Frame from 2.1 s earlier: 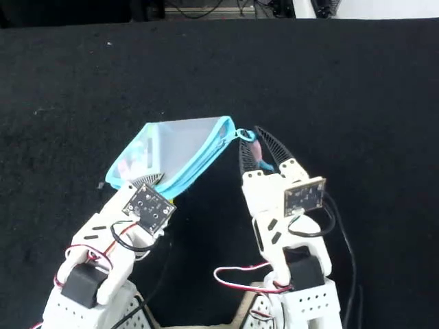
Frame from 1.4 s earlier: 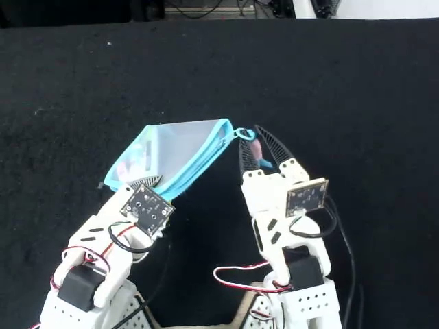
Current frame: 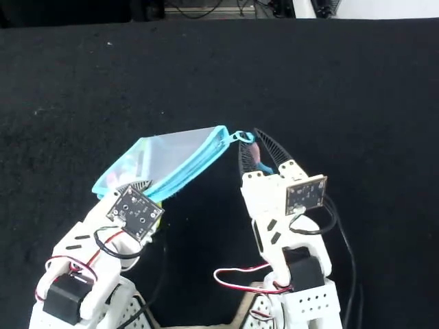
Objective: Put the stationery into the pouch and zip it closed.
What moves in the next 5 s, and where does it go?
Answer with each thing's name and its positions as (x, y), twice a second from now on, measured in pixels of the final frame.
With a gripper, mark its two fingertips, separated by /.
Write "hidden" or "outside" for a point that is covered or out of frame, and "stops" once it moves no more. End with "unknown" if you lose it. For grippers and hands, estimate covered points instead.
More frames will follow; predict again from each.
translucent blue zipper pouch: (160, 164) (158, 165) (156, 166) (156, 167) (157, 153) (157, 147) (143, 137) (119, 115) (108, 103) (116, 99) (136, 104)
left gripper: (152, 181)/(158, 186) (151, 182)/(156, 187) (149, 183)/(155, 188) (149, 183)/(154, 188) (144, 175)/(151, 179) (150, 168)/(156, 172) (123, 160)/(141, 162) (108, 138)/(120, 139) (97, 127)/(111, 124) (111, 114)/(124, 114) (144, 100)/(157, 103)
right gripper: (242, 132)/(254, 128) (242, 132)/(254, 128) (241, 132)/(254, 128) (244, 137)/(258, 132) (224, 157)/(255, 140) (194, 173)/(224, 145) (224, 155)/(258, 134) (224, 153)/(230, 149) stops

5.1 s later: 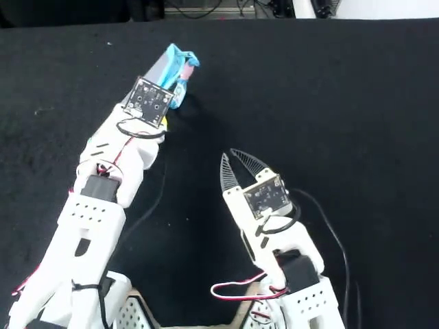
translucent blue zipper pouch: (141, 105) (148, 106) (159, 108) (158, 116) (162, 124) (172, 134) (182, 144) (186, 147) (189, 139) stops
left gripper: (151, 97)/(164, 101) (162, 102)/(175, 107) (176, 105)/(195, 114) (153, 104)/(189, 112) (144, 118)/(178, 125) (143, 140)/(168, 148) (142, 162)/(158, 172) (158, 191)/(167, 197) (115, 158)/(124, 162) (97, 165)/(108, 169) (83, 182)/(101, 187)
right gripper: (224, 153)/(230, 149) (224, 153)/(230, 149) (224, 153)/(230, 149) (224, 153)/(230, 149) (224, 153)/(230, 149) (224, 153)/(230, 149) (224, 153)/(230, 149) (224, 153)/(230, 149) (224, 153)/(230, 149) (224, 153)/(230, 149) (233, 149)/(238, 147)

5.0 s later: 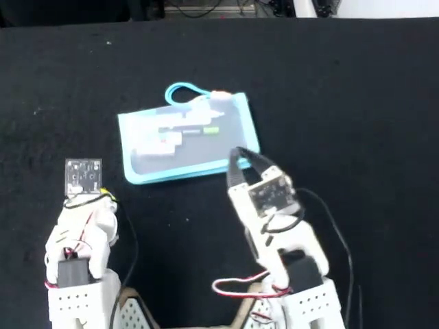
left gripper: (83, 182)/(101, 187) (83, 182)/(100, 187) (83, 181)/(100, 183) (86, 182)/(100, 181) (92, 185)/(102, 182) stops
right gripper: (233, 149)/(238, 147) (260, 175)/(265, 176) (260, 192)/(265, 192) (264, 205)/(269, 205) (269, 219)/(274, 219) (269, 219)/(274, 219) (270, 219)/(275, 219) (276, 219)/(281, 219) stops

